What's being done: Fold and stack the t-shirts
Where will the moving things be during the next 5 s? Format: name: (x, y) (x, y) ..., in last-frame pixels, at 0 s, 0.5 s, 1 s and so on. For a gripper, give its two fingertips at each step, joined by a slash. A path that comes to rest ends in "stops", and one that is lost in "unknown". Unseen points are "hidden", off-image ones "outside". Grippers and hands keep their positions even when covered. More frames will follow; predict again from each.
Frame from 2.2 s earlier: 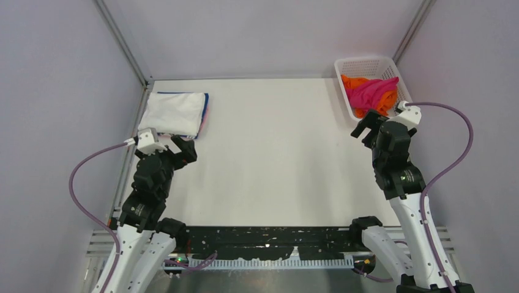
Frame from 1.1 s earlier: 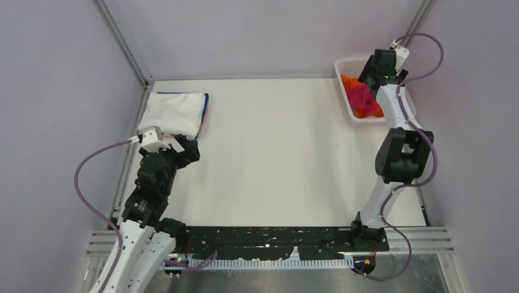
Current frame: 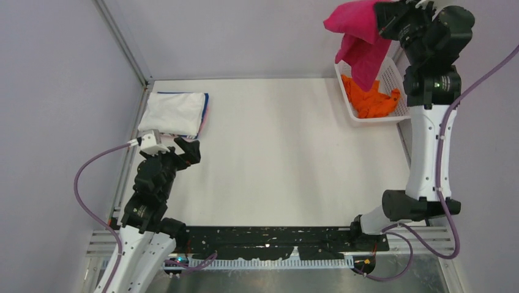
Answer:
pink t-shirt: (360, 39) (288, 125) (282, 166) (282, 167) (285, 166) (285, 164) (275, 153) (279, 135) (271, 119) (273, 86) (270, 106)
robot's left gripper: (175, 147)/(198, 140) (184, 150)/(205, 144) (207, 163)/(227, 159) (248, 192)/(264, 198) (267, 188)/(276, 191) (264, 182)/(265, 182) (260, 151)/(261, 151) (231, 99)/(232, 99) (208, 57)/(209, 58) (224, 21)/(225, 21) (228, 122)/(228, 122)
robot's right gripper: (376, 6)/(378, 6) (299, 88)/(302, 87) (312, 143)/(333, 146) (298, 186)/(317, 185) (292, 190)/(306, 189) (293, 189)/(294, 189) (293, 155)/(294, 155) (320, 104)/(321, 103) (323, 59)/(324, 58) (306, 18)/(308, 18) (307, 111)/(309, 111)

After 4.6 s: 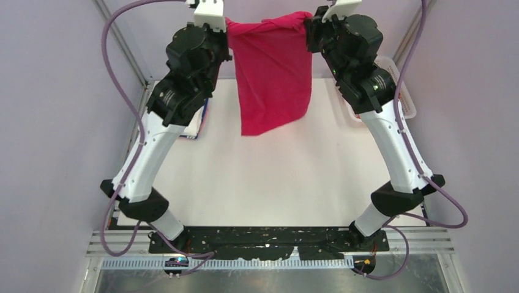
pink t-shirt: (272, 72) (269, 120) (268, 143) (268, 144) (270, 149) (271, 164) (269, 178) stops
robot's left gripper: (219, 27)/(220, 28) (235, 160)/(237, 160) (235, 173)/(256, 179) (242, 123)/(262, 121) (254, 143)/(271, 140) (260, 199)/(273, 202) (242, 187)/(261, 191) (207, 150)/(225, 143) (219, 135)/(231, 131) (223, 138)/(233, 135) (233, 147)/(234, 147)
robot's right gripper: (309, 20)/(311, 20) (302, 154)/(303, 154) (298, 169)/(318, 169) (275, 176)/(293, 175) (279, 169)/(296, 172) (304, 144)/(321, 154) (315, 125)/(334, 133) (314, 152)/(335, 158) (321, 157)/(340, 167) (314, 149)/(332, 158) (311, 150)/(324, 156)

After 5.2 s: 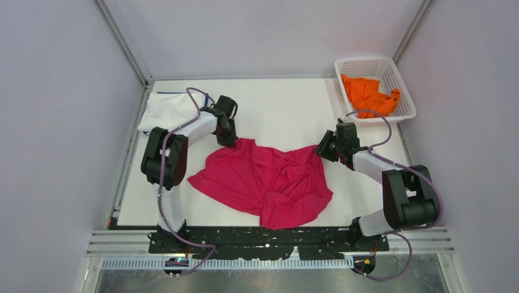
pink t-shirt: (268, 180) (268, 161) (293, 138) (301, 177) (288, 176) (280, 160) (278, 152) stops
robot's left gripper: (233, 146)/(234, 146) (217, 127)/(217, 127) (182, 124)/(182, 124) (162, 146)/(163, 146) (207, 151)/(207, 151) (216, 128)/(216, 127) (204, 120)/(225, 112) (204, 176)/(225, 168) (212, 175)/(231, 167) (211, 177)/(230, 169) (199, 186)/(218, 176)
robot's right gripper: (314, 151)/(319, 153) (326, 133)/(327, 133) (379, 114)/(381, 114) (417, 138)/(419, 138) (347, 129)/(349, 129) (333, 118)/(334, 119) (326, 104)/(347, 111) (299, 158)/(319, 160) (290, 187)/(310, 188) (305, 207)/(326, 211) (310, 187)/(331, 190)

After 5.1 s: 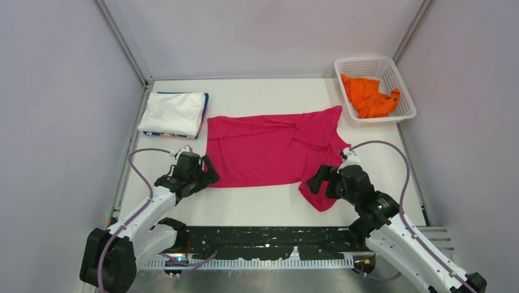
pink t-shirt: (278, 152) (278, 152) (278, 152) (278, 152) (278, 152) (278, 152) (278, 153) (277, 151) (276, 145) (279, 130) (296, 151)
robot's left gripper: (198, 187)/(218, 177) (198, 187)/(218, 177) (199, 187)/(217, 178) (206, 182)/(215, 177) (211, 180)/(211, 180) (209, 180)/(210, 180) (209, 183)/(209, 183) (209, 183)/(209, 183) (207, 161)/(208, 161) (189, 112)/(190, 112) (155, 112)/(155, 111)
robot's right gripper: (306, 183)/(327, 186) (302, 202)/(322, 205) (308, 194)/(329, 197) (310, 191)/(332, 194) (312, 192)/(335, 195) (315, 198)/(335, 201) (312, 206)/(330, 207) (319, 207)/(323, 207) (328, 167)/(329, 167) (367, 110)/(369, 110) (430, 100)/(433, 100)

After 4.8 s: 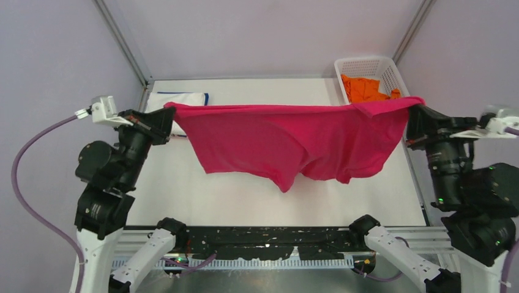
pink t-shirt: (295, 139) (296, 175) (294, 185) (278, 170) (270, 155) (269, 151) stops
robot's left gripper: (171, 105)/(172, 105) (122, 131)/(122, 131) (141, 121)/(142, 121) (198, 110)/(198, 110) (205, 97)/(205, 96) (203, 84)/(222, 76) (210, 114)/(230, 107) (213, 144)/(232, 137) (214, 142)/(233, 135) (213, 144)/(232, 136) (212, 148)/(230, 140)
robot's right gripper: (412, 98)/(415, 98) (459, 129)/(462, 128) (451, 114)/(454, 113) (351, 90)/(353, 90) (325, 94)/(326, 94) (311, 78)/(333, 77) (306, 117)/(328, 118) (309, 134)/(329, 140) (314, 134)/(332, 141) (314, 132)/(332, 140) (324, 133)/(343, 143)

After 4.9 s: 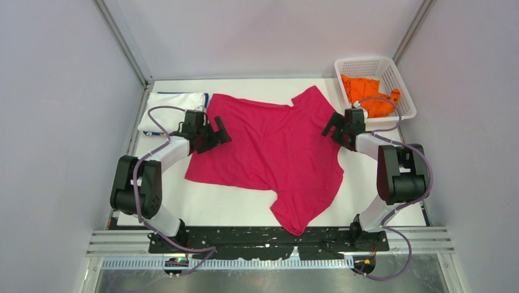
pink t-shirt: (270, 151) (270, 151) (271, 151) (272, 151) (272, 151) (272, 150) (272, 150) (272, 157) (272, 162) (272, 160) (272, 152)
robot's left gripper: (212, 147)/(230, 139) (210, 157)/(229, 148) (185, 177)/(204, 164) (185, 183)/(193, 175) (190, 175)/(190, 174) (189, 178)/(189, 177) (189, 179)/(189, 178) (188, 188)/(189, 187) (185, 197)/(185, 197) (187, 183)/(187, 183) (189, 168)/(190, 167)
robot's right gripper: (324, 133)/(342, 143) (325, 135)/(344, 145) (321, 135)/(342, 140) (315, 151)/(337, 154) (301, 172)/(324, 167) (287, 231)/(298, 214) (292, 228)/(297, 222) (309, 226)/(309, 225) (316, 234)/(316, 232) (315, 204)/(316, 203) (317, 167)/(318, 166)

